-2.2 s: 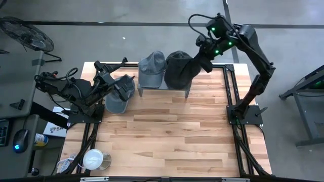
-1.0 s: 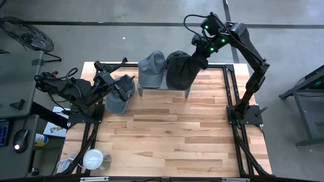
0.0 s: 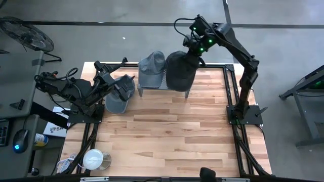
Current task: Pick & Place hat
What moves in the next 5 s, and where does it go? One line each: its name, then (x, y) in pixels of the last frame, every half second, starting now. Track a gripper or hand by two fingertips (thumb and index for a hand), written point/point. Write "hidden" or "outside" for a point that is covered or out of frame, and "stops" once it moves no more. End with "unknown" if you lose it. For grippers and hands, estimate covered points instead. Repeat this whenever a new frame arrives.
robot's right gripper: (184, 60)/(184, 60) (181, 56)/(181, 56) (178, 58)/(178, 57) (177, 59)/(178, 57) (176, 61)/(178, 56) (183, 53)/(186, 47) (190, 52)/(194, 46) (194, 61)/(199, 55) (197, 63)/(201, 60) (201, 54)/(204, 52) (209, 55)/(211, 55)

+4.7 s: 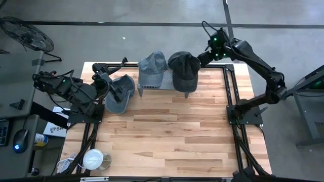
robot's left gripper: (121, 68)/(130, 79) (121, 67)/(130, 79) (121, 67)/(130, 79) (122, 68)/(130, 79) (122, 68)/(130, 79) (122, 68)/(130, 79) (121, 66)/(130, 77) (120, 65)/(129, 76) (126, 71)/(136, 79) (126, 76)/(136, 82) (126, 75)/(136, 81)
robot's right gripper: (205, 57)/(209, 55) (212, 54)/(212, 54) (207, 63)/(207, 63) (203, 64)/(203, 64) (202, 63)/(202, 63) (207, 58)/(207, 58) (207, 56)/(207, 56) (203, 60)/(203, 60) (209, 55)/(209, 55) (209, 60)/(209, 60) (203, 63)/(203, 63)

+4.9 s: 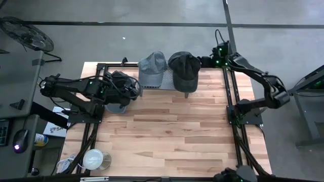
black baseball cap: (184, 71) (184, 71) (183, 75) (183, 78) (183, 78) (183, 78) (183, 78) (183, 78) (182, 76) (181, 72) (179, 72)
robot's left gripper: (126, 75)/(136, 81) (126, 75)/(136, 81) (126, 76)/(136, 82) (146, 67)/(155, 75) (165, 59)/(172, 67) (171, 60)/(175, 68) (173, 63)/(177, 70) (175, 65)/(177, 68) (176, 60)/(176, 60) (172, 55)/(172, 55) (170, 57)/(170, 57)
robot's right gripper: (203, 62)/(203, 62) (199, 66)/(199, 66) (194, 64)/(194, 64) stops

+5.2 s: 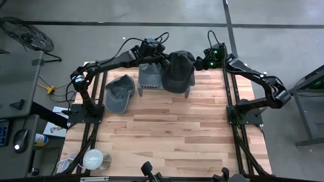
hand on the right: outside outside outside outside (216, 171)/(220, 156) (215, 167)/(218, 152) (214, 165)/(216, 151) (213, 168)/(214, 153) (212, 168)/(213, 153) (210, 168)/(213, 152) (209, 167)/(212, 152)
robot's left gripper: (169, 56)/(170, 57) (167, 53)/(170, 56) (167, 52)/(170, 55) (166, 51)/(169, 55) (165, 53)/(168, 56) (165, 53)/(168, 56) (166, 53)/(169, 56) (165, 53)/(169, 56) (165, 53)/(169, 56) (166, 53)/(169, 57) (173, 64)/(175, 68)
robot's right gripper: (192, 64)/(192, 64) (192, 64)/(192, 64) (195, 57)/(195, 57) (193, 56)/(196, 51) (194, 54)/(196, 50) (189, 51)/(191, 47) (190, 51)/(191, 47) (188, 54)/(189, 49) (187, 56)/(188, 51) (189, 54)/(189, 53) (186, 53)/(186, 53)

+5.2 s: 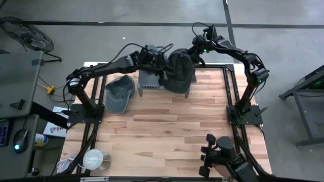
black baseball cap: (180, 70) (180, 67) (182, 63) (191, 47) (201, 34) (200, 42) (194, 49) (186, 57) (178, 63) (177, 67) (177, 71)
hand on the right: (208, 167)/(212, 151) (208, 166)/(214, 150) (210, 166)/(217, 151) (218, 174)/(227, 156) outside outside outside outside outside outside outside
robot's left gripper: (174, 71)/(175, 75) (176, 81)/(178, 85) (172, 80)/(174, 84) (172, 80)/(174, 84) (172, 80)/(174, 84) (175, 77)/(177, 81) (173, 59)/(176, 65) (158, 39)/(162, 45) (149, 34)/(153, 41) stops
robot's right gripper: (186, 52)/(186, 51) (186, 50)/(186, 50) (189, 45)/(189, 45) (198, 35)/(198, 35) (208, 28)/(208, 28) (210, 31)/(210, 31) (206, 36)/(206, 36) (193, 46)/(193, 46) (184, 55)/(184, 55) (181, 59)/(181, 59) (182, 58)/(182, 58)

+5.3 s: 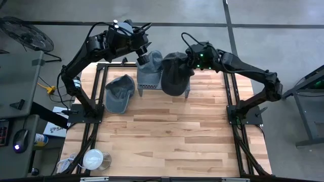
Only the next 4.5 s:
robot's left gripper: (148, 35)/(151, 42) (151, 39)/(154, 46) (159, 52)/(161, 59) (171, 66)/(172, 72) (173, 68)/(174, 73) (150, 53)/(152, 57) (146, 55)/(149, 57) (145, 58)/(149, 59) (149, 62)/(149, 62) (151, 60)/(151, 60)
robot's right gripper: (180, 60)/(180, 60) (184, 56)/(184, 56) (183, 56)/(184, 55) (182, 53)/(184, 51) (180, 51)/(183, 49) (187, 47)/(189, 45) (189, 49)/(192, 47) (190, 50)/(192, 48) stops

